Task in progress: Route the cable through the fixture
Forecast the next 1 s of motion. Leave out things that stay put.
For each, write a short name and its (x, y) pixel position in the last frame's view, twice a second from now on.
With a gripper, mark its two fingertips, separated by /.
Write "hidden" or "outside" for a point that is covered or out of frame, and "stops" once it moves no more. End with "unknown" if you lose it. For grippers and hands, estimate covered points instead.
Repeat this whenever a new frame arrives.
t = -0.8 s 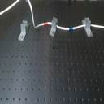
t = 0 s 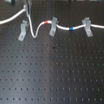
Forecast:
robot gripper: (28, 17)/(30, 15) (26, 20)/(28, 18) (24, 19)/(26, 18)

